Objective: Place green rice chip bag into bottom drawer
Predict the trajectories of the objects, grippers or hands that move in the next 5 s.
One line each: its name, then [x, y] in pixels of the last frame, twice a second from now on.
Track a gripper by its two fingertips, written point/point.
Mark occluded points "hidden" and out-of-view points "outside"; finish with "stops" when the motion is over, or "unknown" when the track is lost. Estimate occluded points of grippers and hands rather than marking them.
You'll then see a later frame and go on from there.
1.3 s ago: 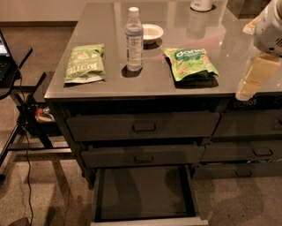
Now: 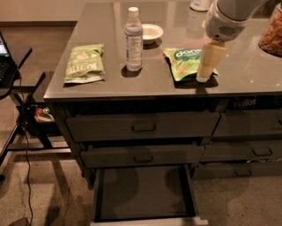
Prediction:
green rice chip bag: [190, 64] [190, 64] [190, 64] [190, 64] [190, 64] [190, 64] [190, 64] [192, 60] [193, 58] [194, 57] [198, 59]
robot gripper: [201, 79]/[204, 25] [200, 78]/[205, 27] [199, 76]/[205, 30] [200, 78]/[205, 33] [200, 80]/[203, 37] [198, 82]/[199, 41] [194, 82]/[193, 46] [193, 73]/[192, 53] [193, 69]/[192, 57] [193, 67]/[192, 59] [197, 69]/[196, 61]

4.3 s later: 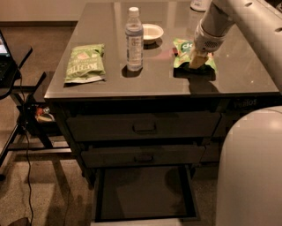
green rice chip bag: [194, 57] [196, 58] [202, 62] [212, 70] [215, 73] [218, 82] [220, 97] [216, 110] [217, 114] [215, 125] [209, 151]
robot gripper: [193, 67]/[193, 60] [195, 68]/[194, 60] [201, 71]/[200, 63] [211, 77]/[210, 69] [214, 79]/[213, 71] [216, 93]/[215, 83] [218, 113]/[216, 103] [214, 127]/[213, 116] [214, 131]/[213, 120] [214, 139]/[212, 128] [210, 154]/[208, 144]

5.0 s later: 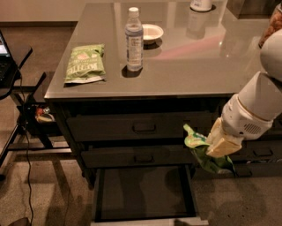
green rice chip bag: [209, 151] [206, 154] [199, 164] [189, 176] [180, 188] [174, 192] [167, 195] [159, 199] [156, 201] [153, 201] [150, 201]
robot gripper: [210, 154]/[208, 144] [207, 158]/[205, 148] [199, 167]/[198, 157] [190, 178]/[189, 169] [181, 189]/[179, 181] [175, 192]/[174, 184] [167, 193]/[168, 186] [160, 197]/[160, 190] [158, 198]/[158, 192] [155, 198]/[156, 192] [153, 197]/[153, 192]

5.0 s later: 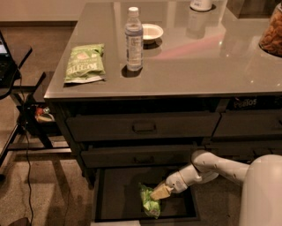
green rice chip bag: [150, 201] [144, 201] [141, 202] [135, 204] [133, 204] [134, 204] [138, 202] [140, 202] stops
robot gripper: [153, 197]/[153, 192] [148, 196]/[148, 192] [145, 198]/[146, 193] [141, 200]/[141, 195] [139, 201]/[140, 196] [141, 201]/[141, 196] [147, 198]/[147, 193] [150, 199]/[151, 193] [151, 199]/[154, 193] [153, 199]/[156, 192] [154, 200]/[158, 192]

